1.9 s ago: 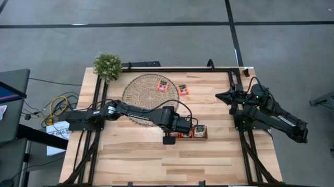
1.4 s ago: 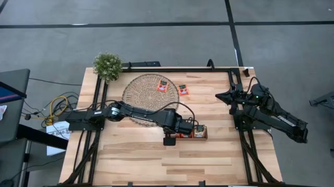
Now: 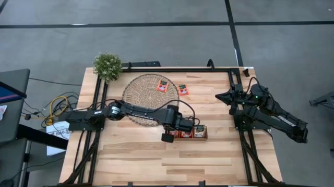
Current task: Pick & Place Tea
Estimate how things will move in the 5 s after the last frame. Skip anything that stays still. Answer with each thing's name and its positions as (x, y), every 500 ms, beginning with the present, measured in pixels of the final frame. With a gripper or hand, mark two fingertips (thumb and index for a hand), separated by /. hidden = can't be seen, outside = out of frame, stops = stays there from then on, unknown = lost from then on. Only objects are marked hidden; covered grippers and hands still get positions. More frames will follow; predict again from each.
hand on the left: outside outside outside outside (153, 181)/(156, 176) (152, 175)/(155, 169) (152, 173)/(154, 168) (153, 173)/(155, 169) (152, 174)/(155, 170) (152, 176)/(154, 171) (152, 179)/(155, 174)
robot's left gripper: (170, 124)/(170, 124) (170, 125)/(170, 125) (170, 123)/(170, 125) (170, 92)/(169, 95) (168, 72)/(168, 75) (163, 74)/(162, 78) (166, 76)/(164, 80) (166, 80)/(164, 85) (164, 82)/(163, 87) stops

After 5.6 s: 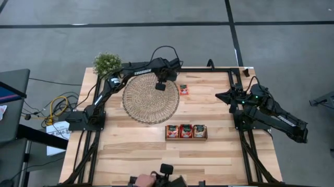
orange tea bag: hidden (164, 95) (169, 116) hidden hidden hidden hidden hidden hidden (174, 131) (174, 131)
robot's left gripper: (163, 79)/(163, 79) (163, 87)/(163, 87) (171, 115)/(171, 115) (173, 125)/(173, 126) (174, 125)/(174, 125) (174, 124)/(174, 124) (174, 126)/(174, 126) (174, 126)/(174, 126) (172, 124)/(172, 127) (174, 116)/(173, 120) (173, 100)/(173, 105)

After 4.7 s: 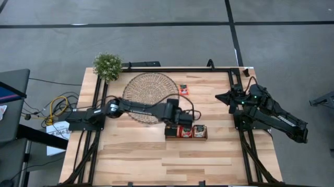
robot's left gripper: (173, 114)/(173, 119) (173, 94)/(173, 98) (172, 71)/(174, 74) (166, 62)/(168, 66) (162, 65)/(164, 69) (157, 74)/(158, 77) (152, 79)/(153, 83) stops
robot's right gripper: (215, 97)/(215, 97) (215, 95)/(215, 95) (204, 89)/(204, 89) (190, 80)/(190, 80) (187, 85)/(188, 81) (186, 88)/(187, 84) (184, 86)/(185, 83) (185, 88)/(186, 85) (183, 90)/(184, 87) (185, 88)/(186, 87) (187, 85)/(187, 85)

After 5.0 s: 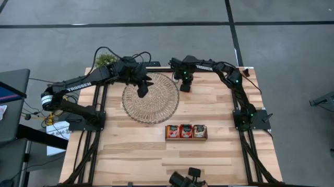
orange tea bag: (186, 87) (187, 88) (187, 88) (187, 88) hidden hidden hidden (173, 90) (174, 95) (175, 98) (174, 98)
hand on the right: (201, 186)/(204, 184) outside (202, 182)/(202, 176) (203, 184)/(204, 178) (203, 185)/(205, 180) outside outside outside outside outside outside
robot's left gripper: (152, 79)/(153, 83) (153, 82)/(155, 86) (153, 83)/(155, 87) (154, 83)/(155, 87) (154, 83)/(155, 87) (154, 83)/(155, 87) (154, 83)/(156, 86) (165, 79)/(166, 82) (169, 91)/(170, 94) (171, 94)/(173, 97) (172, 91)/(173, 95)
robot's right gripper: (187, 85)/(187, 85) (182, 77)/(182, 77) (184, 84)/(185, 80) (187, 87)/(189, 82) (187, 88)/(188, 85) (188, 83)/(188, 83) (185, 72)/(185, 72) (178, 76)/(178, 76) (177, 89)/(177, 89) (178, 93)/(178, 93) (178, 93)/(178, 93)

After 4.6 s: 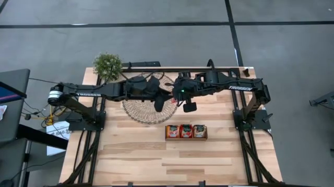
orange tea bag: (175, 98) (174, 98) (176, 99) (176, 100) (176, 99) (176, 99) (176, 99) (176, 98) (175, 95) (173, 109) (173, 124)
robot's left gripper: (171, 92)/(173, 96) (172, 91)/(173, 95) (171, 89)/(173, 93) (171, 88)/(173, 90) (172, 90)/(174, 92) (178, 89)/(180, 92) (176, 92)/(178, 94) (177, 92)/(177, 92) (175, 88)/(176, 89) (173, 105)/(173, 105) (172, 120)/(172, 120)
robot's right gripper: (179, 93)/(179, 93) (178, 93)/(178, 93) (180, 94)/(180, 94) (179, 95)/(179, 95) (179, 94)/(179, 94) (180, 94)/(180, 94) (180, 94)/(180, 94) (180, 94)/(180, 94) (191, 98)/(191, 94) (207, 100)/(207, 93) (213, 108)/(214, 103)

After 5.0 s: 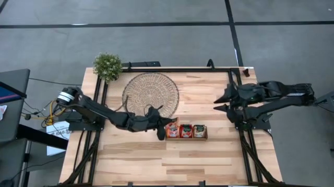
orange tea bag: (173, 124) (174, 130) stops
robot's left gripper: (172, 120)/(172, 120) (175, 126)/(175, 126) (173, 125)/(173, 125) (174, 126)/(174, 126) (173, 127)/(173, 127) (173, 127)/(173, 127) (172, 123)/(173, 125) (172, 123)/(174, 126) (174, 127)/(176, 132) (173, 121)/(175, 125) (172, 124)/(174, 128)

